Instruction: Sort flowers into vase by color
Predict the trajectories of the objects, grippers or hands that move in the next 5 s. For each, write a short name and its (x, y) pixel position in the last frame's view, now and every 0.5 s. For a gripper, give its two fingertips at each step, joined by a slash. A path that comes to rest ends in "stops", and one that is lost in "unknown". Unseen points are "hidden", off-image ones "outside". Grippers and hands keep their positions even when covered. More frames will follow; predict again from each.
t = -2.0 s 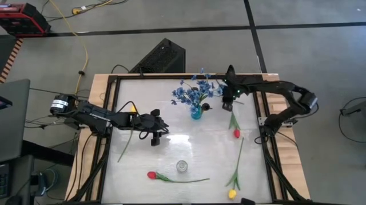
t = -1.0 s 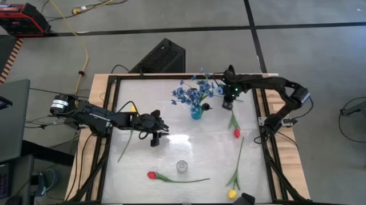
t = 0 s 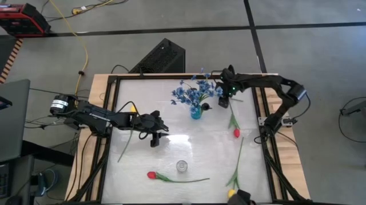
black tulip: (214, 95) (216, 87) (220, 68) (225, 42) (225, 35) (191, 45) (184, 49) (185, 51) (181, 44) (164, 39) (164, 43)
robot's left gripper: (168, 129)/(168, 134) (168, 129)/(168, 134) (170, 126)/(170, 132) (166, 107)/(166, 114) (168, 69)/(168, 75) (185, 68)/(185, 74) (186, 68)/(186, 74) (186, 71)/(186, 73) (184, 66)/(184, 66) (175, 58)/(175, 58) (173, 64)/(173, 64)
robot's right gripper: (219, 102)/(222, 96) (224, 98)/(224, 98) (227, 79)/(227, 79) (224, 61)/(224, 61) (209, 55)/(209, 55) (188, 66)/(188, 66) (185, 68)/(185, 68) (184, 70)/(184, 70) (184, 72)/(185, 67) (197, 78)/(198, 69) (201, 85)/(201, 76)

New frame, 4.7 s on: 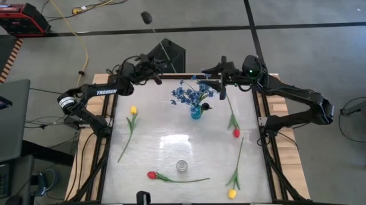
black tulip: (157, 37) (169, 47) (180, 60) (183, 69) (184, 71) (188, 76) (187, 75) (189, 79) (192, 83) (195, 87) (192, 90)
robot's left gripper: (171, 60)/(171, 60) (178, 69)/(178, 69) (188, 83)/(188, 83) (191, 89)/(191, 89) (191, 88)/(191, 88) (195, 94)/(195, 94) (194, 93)/(194, 93) (196, 99)/(196, 99) (196, 100)/(196, 100) (196, 103)/(196, 103) (196, 106)/(196, 107)
robot's right gripper: (201, 81)/(202, 72) (201, 89)/(201, 79) (212, 98)/(210, 87) (214, 102)/(212, 91) (214, 104)/(212, 93) (214, 108)/(211, 97) stops

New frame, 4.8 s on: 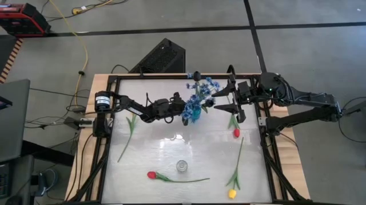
black tulip: (196, 89) (185, 92) (184, 93) (184, 93) (184, 93) (184, 93) (188, 97) stops
robot's left gripper: (196, 106)/(196, 106) (194, 105)/(194, 107) (189, 106)/(189, 108) (173, 101)/(173, 103) (166, 77)/(166, 77) (171, 75)/(171, 75) (179, 83)/(179, 83) (166, 89)/(166, 89) (165, 108)/(165, 108) (164, 112)/(164, 112) (165, 113)/(165, 113)
robot's right gripper: (214, 107)/(211, 97) (214, 108)/(211, 97) (213, 108)/(211, 98) (213, 109)/(211, 98) (214, 110)/(211, 99) (214, 111)/(212, 101) (214, 111)/(212, 101) (216, 116)/(213, 106) (230, 135)/(225, 126) (241, 160)/(235, 153) (248, 165)/(240, 160)

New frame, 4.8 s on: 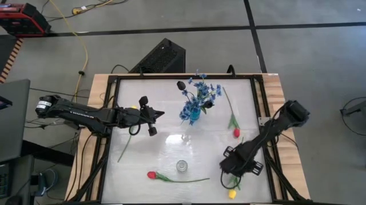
yellow tulip: (236, 174) (235, 174) (235, 174) (234, 177) (222, 173) (205, 165) (194, 156) (197, 156) (192, 158) stops
robot's left gripper: (164, 113)/(164, 113) (165, 114)/(165, 114) (164, 116)/(164, 116) (164, 116)/(164, 116) (164, 118)/(164, 118) (150, 122)/(150, 122) (143, 122)/(143, 122) (143, 120)/(143, 120) (143, 120)/(143, 120) (143, 121)/(143, 121) (143, 124)/(143, 124)
robot's right gripper: (248, 165)/(240, 160) (245, 166)/(237, 161) (240, 169)/(236, 167) (239, 171)/(239, 171) (215, 177)/(215, 177) (196, 162)/(196, 162) (188, 156)/(188, 156) (189, 160)/(189, 160) (186, 163)/(186, 163) (183, 161)/(182, 158) (200, 162)/(197, 152)

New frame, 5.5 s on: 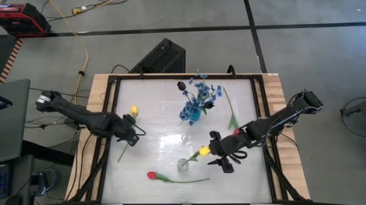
yellow tulip: (130, 129) (130, 129) (130, 129) (136, 128) (145, 109) (138, 113) (151, 131) (163, 140) (170, 142) (173, 139) (167, 145)
robot's left gripper: (131, 130)/(135, 133) (129, 135)/(132, 138) (128, 136)/(131, 139) (132, 138)/(132, 138) (144, 122)/(144, 122) (145, 128)/(145, 128) (158, 149)/(158, 149) (171, 156)/(171, 156) (174, 155)/(174, 155) (178, 154)/(178, 155) (177, 154)/(176, 158)
robot's right gripper: (208, 164)/(205, 154) (204, 164)/(200, 153) (211, 165)/(206, 154) (217, 170)/(211, 159) (220, 171)/(214, 160) (219, 169)/(214, 158) (216, 163)/(212, 152) stops

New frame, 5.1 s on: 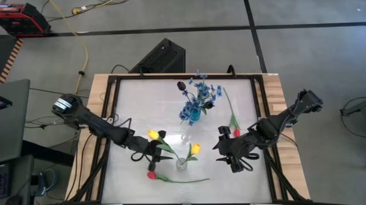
yellow tulip: (166, 147) (167, 146) (168, 144) (170, 144) (172, 145) stops
red tulip: (233, 117) (233, 117) (233, 117) (233, 117) (233, 117) (233, 117) (233, 117) (231, 119) (225, 125) (218, 132) (213, 137)
robot's left gripper: (175, 153)/(174, 158) (148, 152)/(147, 156) (148, 125)/(149, 129) (161, 128)/(161, 133) (157, 123)/(157, 127) (151, 121)/(151, 126) (152, 123)/(152, 127) (152, 123)/(153, 127) (152, 123)/(153, 127) (154, 122)/(154, 126) (154, 120)/(154, 124)
robot's right gripper: (217, 160)/(213, 149) (216, 154)/(214, 143) (216, 153)/(214, 143) (217, 152)/(215, 142) (223, 141)/(221, 131) (235, 124)/(230, 117) (238, 112)/(230, 111) (236, 112)/(229, 113) (234, 116)/(231, 116) (222, 123)/(222, 123) (214, 150)/(214, 150)

